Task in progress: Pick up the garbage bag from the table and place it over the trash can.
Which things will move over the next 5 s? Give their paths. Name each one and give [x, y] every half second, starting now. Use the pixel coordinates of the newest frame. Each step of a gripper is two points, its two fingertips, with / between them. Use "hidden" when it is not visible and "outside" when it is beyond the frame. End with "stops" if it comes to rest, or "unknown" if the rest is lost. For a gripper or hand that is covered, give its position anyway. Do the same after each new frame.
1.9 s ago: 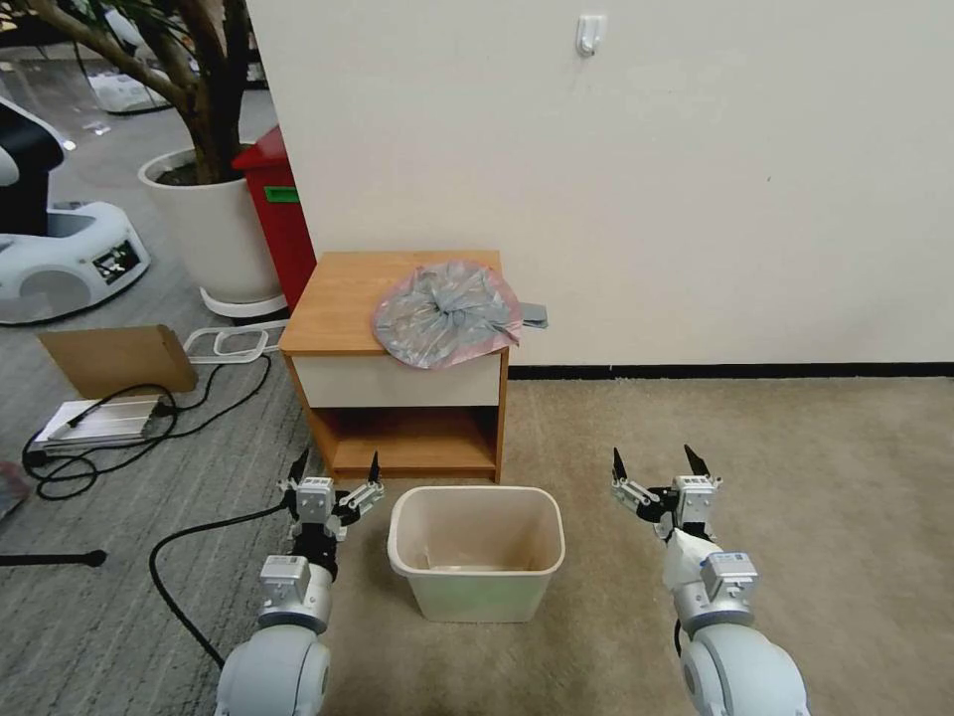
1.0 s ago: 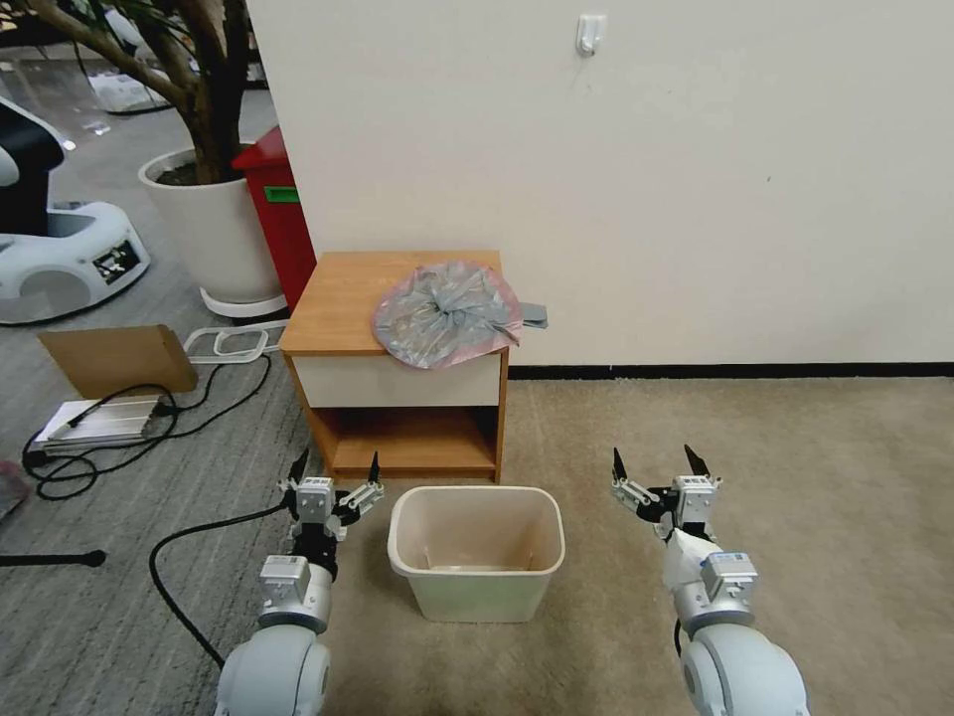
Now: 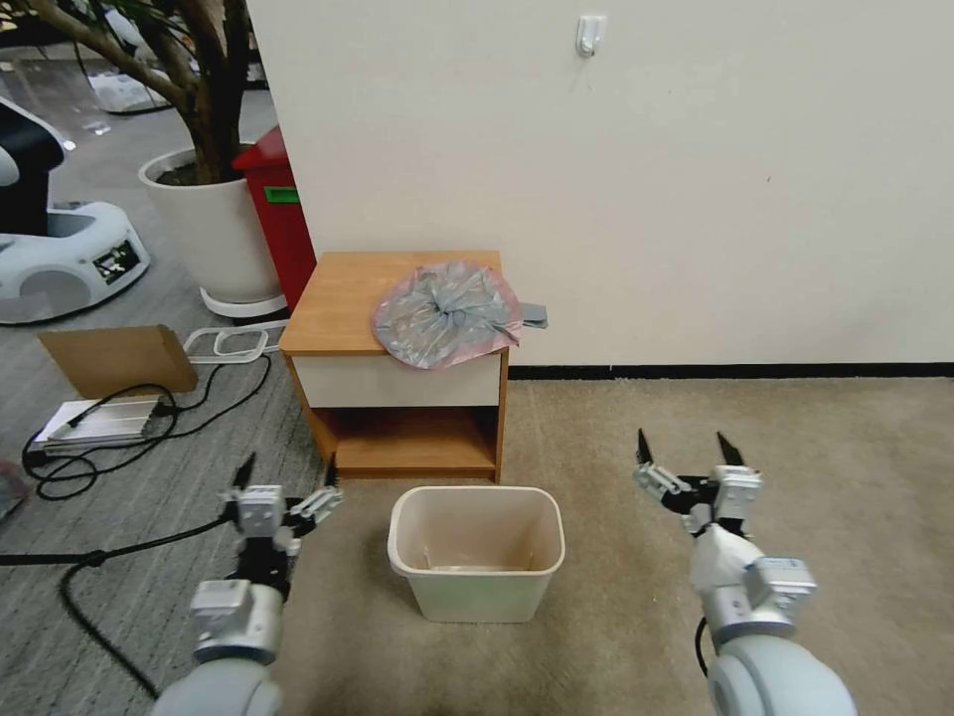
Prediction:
gray garbage bag with pink rim: [449, 315] [449, 315] [449, 315] [449, 315] [449, 315] [449, 315] [449, 315] [449, 313] [437, 358] [427, 496] [429, 549]
robot's left gripper: [260, 453]/[337, 453] [186, 457]/[284, 454] [220, 476]/[309, 481] [218, 476]/[309, 485] [213, 482]/[306, 488] [204, 483]/[300, 489] [207, 485]/[302, 492] [204, 485]/[301, 493] [203, 486]/[300, 493] [207, 482]/[303, 489] [212, 475]/[307, 483]
robot's right gripper: [715, 436]/[639, 433] [757, 435]/[668, 421] [719, 439]/[641, 428] [613, 378]/[571, 348] [543, 347]/[536, 300] [542, 351]/[537, 305] [531, 328]/[529, 301] [531, 312]/[531, 310] [527, 348]/[527, 348] [495, 446]/[495, 446] [521, 499]/[520, 498]

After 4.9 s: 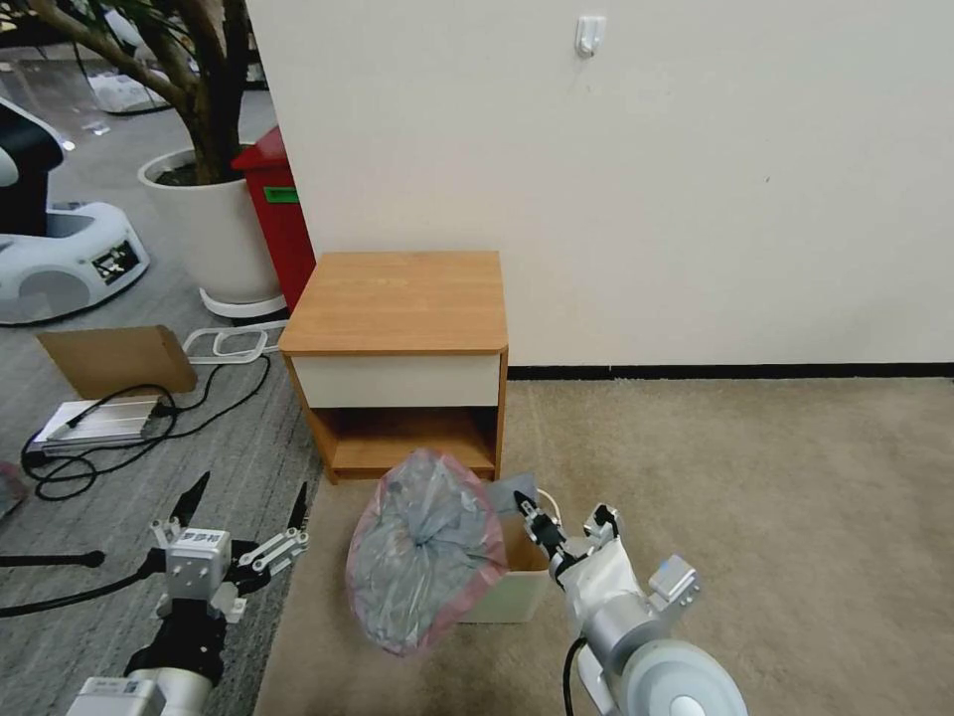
gray garbage bag with pink rim: [428, 549] [436, 547] [441, 525] stops
robot's left gripper: [212, 475]/[307, 483] [214, 476]/[310, 483] [236, 482]/[326, 488] [284, 477]/[365, 489] [345, 460]/[419, 478] [377, 470]/[446, 488] [375, 483]/[435, 496] [377, 501]/[426, 509] [378, 510]/[420, 515] stops
robot's right gripper: [517, 497]/[517, 497] [558, 525]/[539, 501] [584, 536]/[546, 494] [598, 537]/[558, 495] [605, 537]/[565, 494] [607, 534]/[567, 491] [608, 533]/[569, 490] [614, 533]/[574, 489] [621, 534]/[580, 491] stops

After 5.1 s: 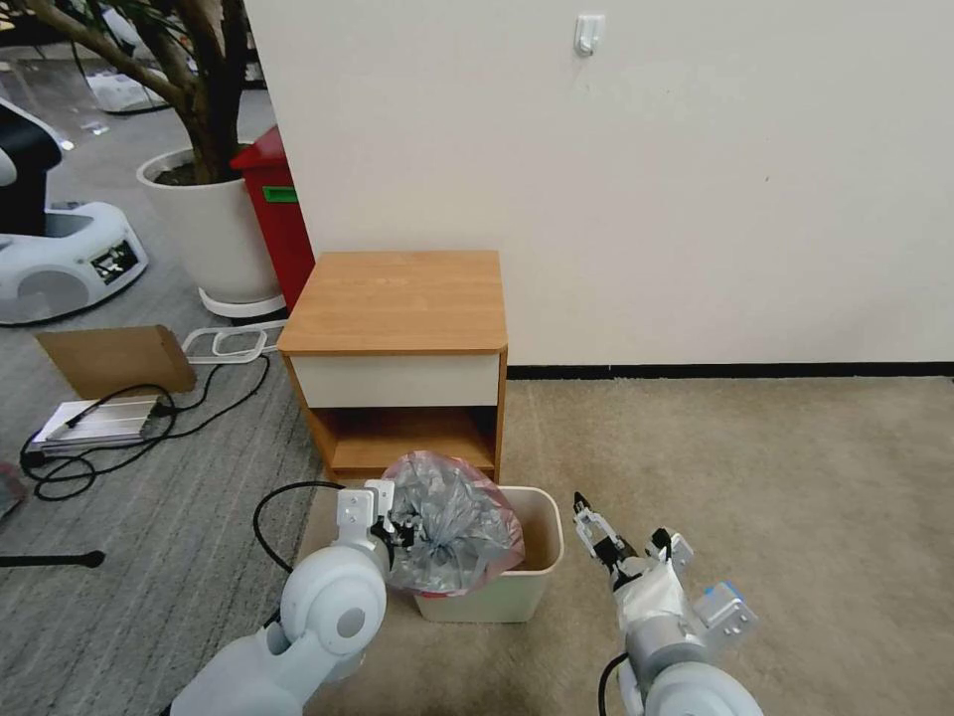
gray garbage bag with pink rim: [449, 524] [451, 524] [458, 524] [472, 519] [479, 509] [484, 510] [484, 509] [479, 508] [484, 503] [496, 496] [504, 497]
cream plastic trash can: [475, 552] [476, 552] [484, 551] [500, 538] [508, 522] [522, 527] [523, 525] [515, 520] [515, 523] [522, 533] [523, 539]
robot's left gripper: [380, 514]/[417, 513] [383, 522]/[419, 522] [404, 526]/[415, 526] [428, 501]/[430, 500] [438, 483]/[440, 483] [449, 480]/[451, 480] [448, 479]/[450, 480] [442, 487]/[444, 487] [438, 497]/[440, 497] [442, 507]/[445, 507] [442, 509]/[445, 509]
robot's right gripper: [618, 539]/[577, 496] [618, 539]/[578, 496] [618, 525]/[577, 483] [567, 492]/[507, 481] [556, 494]/[495, 490] [564, 493]/[503, 490] [547, 489]/[514, 488] [534, 488]/[530, 488] [549, 459]/[549, 459] [561, 414]/[561, 414] [581, 421]/[581, 421]

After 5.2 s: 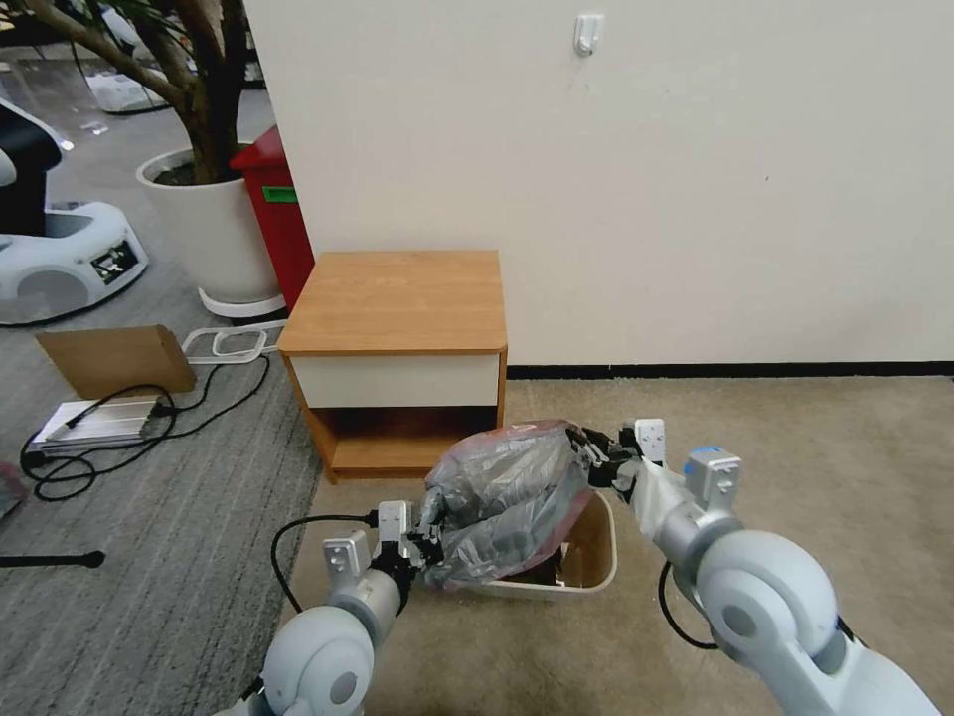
gray garbage bag with pink rim: [505, 500] [496, 491] [496, 476] [496, 461] [494, 458] [492, 455] [489, 455] [485, 455] [484, 455] [488, 457] [493, 459]
cream plastic trash can: [522, 540] [511, 533] [509, 515] [507, 498] [508, 501] [510, 504] [505, 498] [500, 491] [497, 486] [503, 487] [508, 488]
robot's left gripper: [443, 512]/[445, 511] [433, 506]/[436, 506] [430, 490]/[432, 489] [433, 481]/[435, 480] [435, 485]/[437, 485] [436, 493]/[438, 492] [425, 488]/[427, 487] [419, 484]/[421, 483] [419, 485]/[421, 484] [427, 485]/[429, 484] [430, 484]/[432, 483]
robot's right gripper: [584, 430]/[570, 432] [587, 458]/[541, 447] [558, 516]/[500, 498] [549, 512]/[494, 492] [538, 479]/[509, 470] [532, 459]/[531, 459] [551, 462]/[551, 462] [561, 472]/[555, 470] [623, 418]/[582, 406] [609, 417]/[553, 400] [586, 417]/[554, 405]

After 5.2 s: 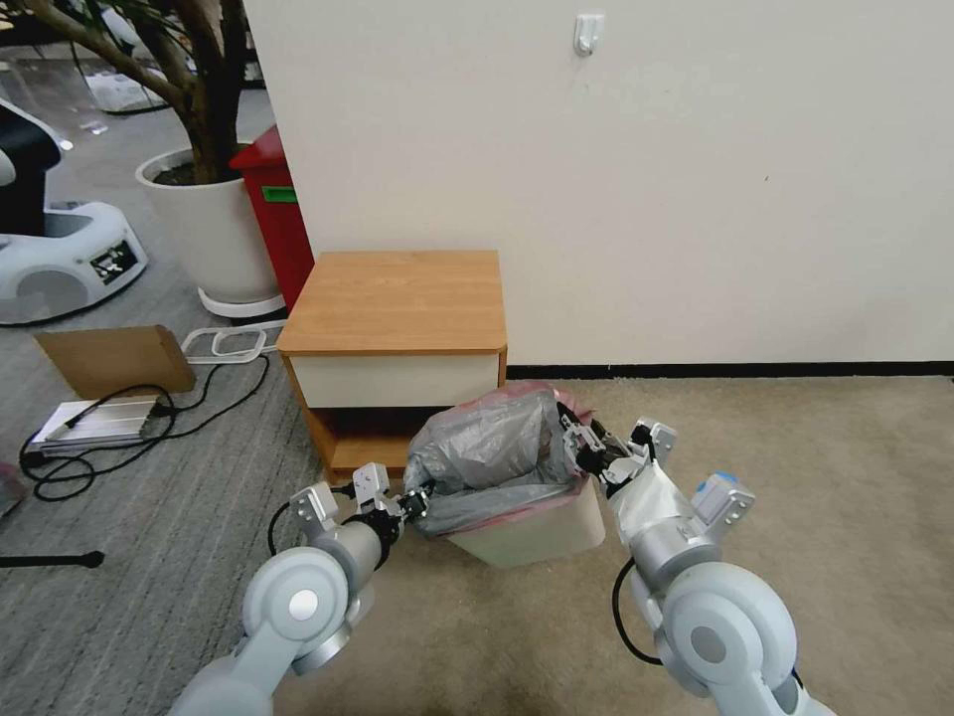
gray garbage bag with pink rim: [495, 459] [499, 465] [505, 470] [507, 470] [505, 465] [498, 455] [494, 449] [505, 469] [516, 489] [526, 505] [533, 500]
cream plastic trash can: [510, 488] [514, 492] [517, 497] [520, 492] [519, 488] [511, 474] [504, 463] [511, 479] [519, 494] [526, 506] [533, 501]
robot's left gripper: [432, 484]/[434, 483] [437, 489]/[439, 488] [438, 491]/[440, 490] [437, 484]/[439, 483] [437, 482]/[438, 481] [435, 479]/[436, 477] [417, 458]/[419, 456] [430, 476]/[433, 476] [443, 468]/[446, 468] [451, 464]/[454, 464] [455, 453]/[458, 454]
robot's right gripper: [579, 415]/[561, 408] [574, 410]/[574, 410] [593, 420]/[592, 420] [596, 440]/[595, 440] [596, 436]/[595, 436] [596, 448]/[596, 448] [627, 458]/[602, 444] [614, 379]/[558, 394] [460, 464]/[449, 483] [474, 472]/[474, 473] [487, 491]/[486, 491]

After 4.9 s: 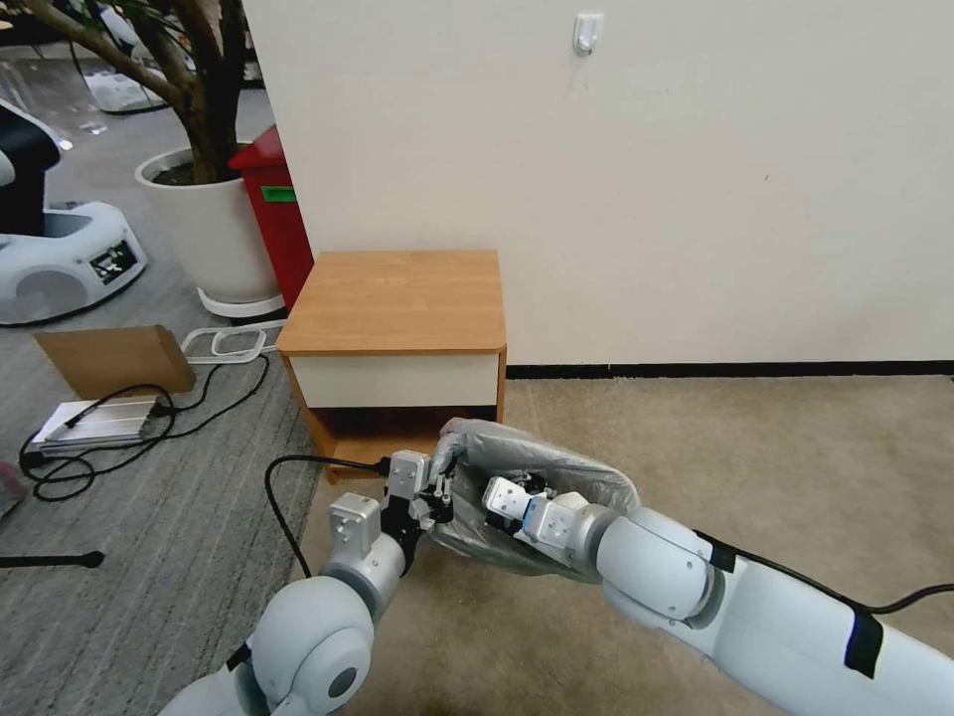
gray garbage bag with pink rim: [532, 500] [535, 500] [537, 503] [538, 507] [531, 502] [507, 521] [494, 544] [483, 567] [487, 585] stops
cream plastic trash can: [532, 501] [535, 501] [537, 504] [538, 509] [531, 504] [507, 522] [494, 546] [483, 568] [487, 589] stops
robot's left gripper: [454, 454]/[457, 455] [459, 451]/[462, 451] [463, 451]/[466, 452] [467, 456]/[469, 457] [455, 461]/[458, 462] [435, 493]/[437, 492] [416, 527]/[419, 527] [407, 548]/[409, 547] [411, 564]/[415, 563] [389, 571]/[425, 564] [349, 508]/[414, 510]
robot's right gripper: [482, 489]/[482, 490] [495, 489]/[495, 489] [497, 487]/[497, 487] [501, 494]/[501, 494] [487, 502]/[487, 502] [497, 435]/[497, 435] [638, 436]/[607, 437] [685, 453]/[612, 449] [692, 454]/[616, 449] [693, 453]/[618, 447] [690, 470]/[619, 464]

